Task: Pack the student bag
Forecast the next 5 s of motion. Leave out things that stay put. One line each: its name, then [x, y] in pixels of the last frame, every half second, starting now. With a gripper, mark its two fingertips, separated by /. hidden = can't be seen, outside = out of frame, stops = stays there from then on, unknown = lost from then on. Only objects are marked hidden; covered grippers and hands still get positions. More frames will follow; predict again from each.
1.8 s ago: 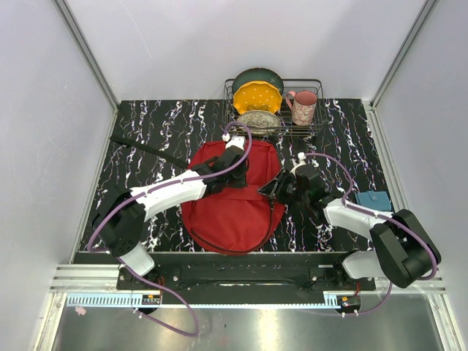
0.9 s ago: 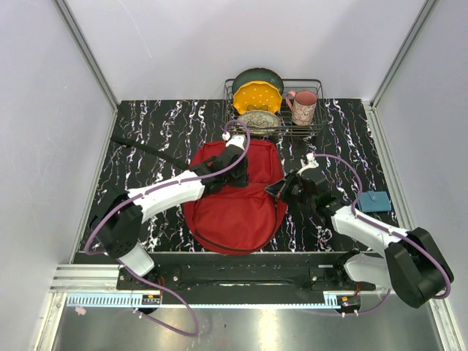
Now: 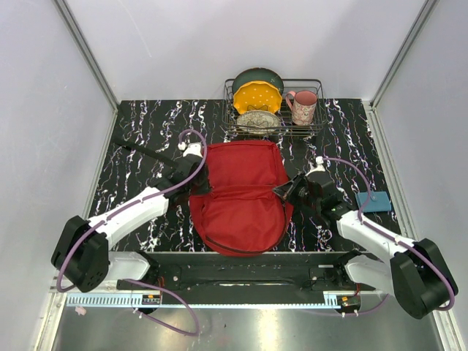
blue wallet: [374, 202] [374, 202] [374, 202] [374, 202] [374, 202] [371, 196] [365, 187] hidden [363, 180] stops
robot's left gripper: [207, 184]/[207, 184] [189, 189]/[212, 187] [177, 193]/[201, 191] [182, 195]/[206, 193] stops
robot's right gripper: [276, 190]/[276, 190] [274, 189]/[286, 197] [306, 184]/[325, 198] [359, 184]/[379, 203] [374, 190]/[391, 210] [360, 191]/[376, 209] [345, 178]/[361, 194] [334, 179]/[348, 194] [370, 172]/[386, 190] [366, 173]/[381, 189] [363, 174]/[375, 187]

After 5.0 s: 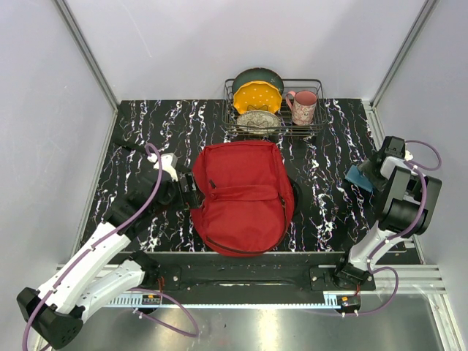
blue wallet: [361, 179] [355, 178] [331, 183] [331, 188] [331, 188] [331, 188] [328, 187] [326, 186] [326, 182] [331, 170] [309, 162]
robot's left gripper: [180, 197]/[203, 196] [180, 197]/[203, 195] [202, 176]/[224, 177] [277, 159]/[298, 165] [301, 177]/[320, 181] [308, 184]/[326, 185] [313, 184]/[329, 184] [310, 187]/[327, 187] [306, 188]/[323, 188] [291, 164]/[311, 169] [238, 165]/[258, 168]
robot's right gripper: [362, 174]/[375, 187] [358, 175]/[369, 185] [334, 180]/[345, 188] [342, 175]/[358, 190] [340, 182]/[348, 198] [340, 183]/[347, 197] [337, 185]/[341, 193] [337, 184]/[338, 186] [339, 185]/[339, 185] [348, 173]/[348, 173] [329, 160]/[329, 160]

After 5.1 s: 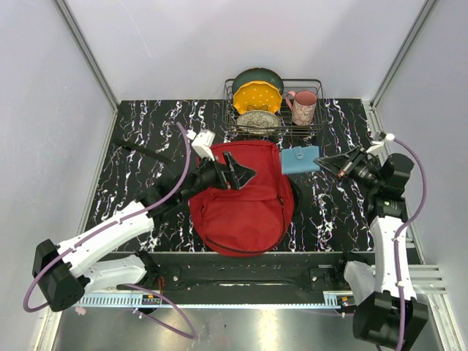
blue wallet: [301, 160] [281, 172] [281, 171] [281, 170] [282, 170] [280, 175] [275, 187] [270, 196] [274, 193] [278, 191] [283, 192]
robot's left gripper: [236, 169]/[255, 171] [247, 172]/[261, 171] [257, 175]/[270, 174] [266, 170]/[274, 169] [275, 171]/[275, 171] [274, 177]/[275, 177] [258, 179]/[259, 180] [265, 195]/[266, 195] [270, 190]/[270, 191] [264, 185]/[271, 190] [223, 152]/[244, 158]
robot's right gripper: [316, 160]/[316, 160] [296, 171]/[296, 171] [296, 169]/[296, 169] [295, 171]/[295, 171] [296, 172]/[296, 172] [295, 172]/[295, 181] [295, 173]/[298, 182] [289, 182]/[289, 188] [285, 190]/[285, 192] [286, 191]/[286, 191] [292, 193]/[292, 193]

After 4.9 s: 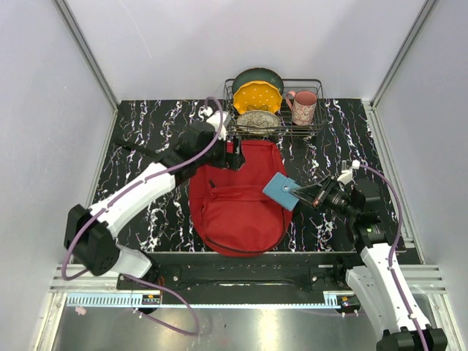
blue wallet: [283, 191] [285, 197] [285, 199] [285, 201] [284, 202] [285, 201] [285, 201] [285, 202] [285, 202] [284, 203] [281, 196]
robot's left gripper: [223, 155]/[244, 161] [216, 165]/[235, 176] [226, 182]/[242, 195] [237, 187]/[246, 194] [244, 189]/[244, 189] [231, 180]/[231, 180] [234, 187]/[248, 197] [231, 186]/[247, 196] [236, 182]/[244, 186] [238, 182]/[238, 182] [236, 171]/[236, 171]
robot's right gripper: [292, 192]/[292, 192] [294, 198]/[294, 198] [294, 200]/[294, 200] [293, 203]/[293, 203] [293, 203]/[293, 203] [294, 202]/[294, 202] [294, 203]/[294, 203] [294, 203]/[294, 203] [294, 203]/[294, 203] [293, 203]/[293, 203] [290, 198]/[290, 198]

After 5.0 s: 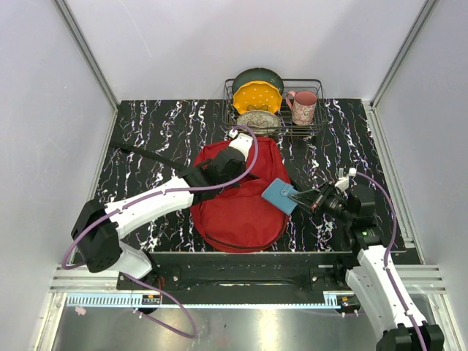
blue wallet: [281, 196] [267, 194] [247, 191] [241, 183] hidden hidden hidden hidden hidden hidden hidden
robot's left gripper: [236, 171]/[236, 171] [236, 171]/[236, 171] [235, 172]/[235, 172] [235, 172]/[235, 172] [236, 169]/[236, 169] [235, 168]/[235, 168] [223, 165]/[231, 167] [189, 183]/[212, 181] [193, 200]/[212, 191] [197, 196]/[212, 186] [200, 194]/[210, 186]
robot's right gripper: [290, 197]/[290, 197] [276, 195]/[276, 195] [254, 186]/[254, 186] [241, 176]/[241, 176] [239, 160]/[239, 160] [231, 161]/[233, 162] [241, 171]/[252, 176] [249, 172]/[259, 172] [226, 183]/[233, 181] [221, 183]/[230, 180] [215, 186]/[226, 182]

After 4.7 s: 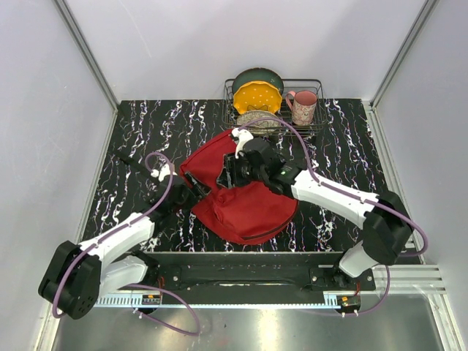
robot's left gripper: [198, 197]/[209, 188] [201, 192]/[209, 186] [204, 190]/[206, 188] [201, 188]/[201, 188] [196, 189]/[196, 189] [197, 189]/[197, 189] [197, 189]/[197, 189] [197, 188]/[197, 188] [195, 188]/[197, 187] [192, 192]/[204, 183] [193, 207]/[203, 197]
robot's right gripper: [219, 181]/[228, 177] [214, 184]/[225, 180] [221, 182]/[225, 181] [226, 176]/[226, 176] [222, 175]/[229, 172] [210, 182]/[220, 179] [214, 184]/[219, 183] [224, 180]/[224, 180] [242, 168]/[242, 168] [230, 172]/[235, 171] [214, 186]/[221, 183]

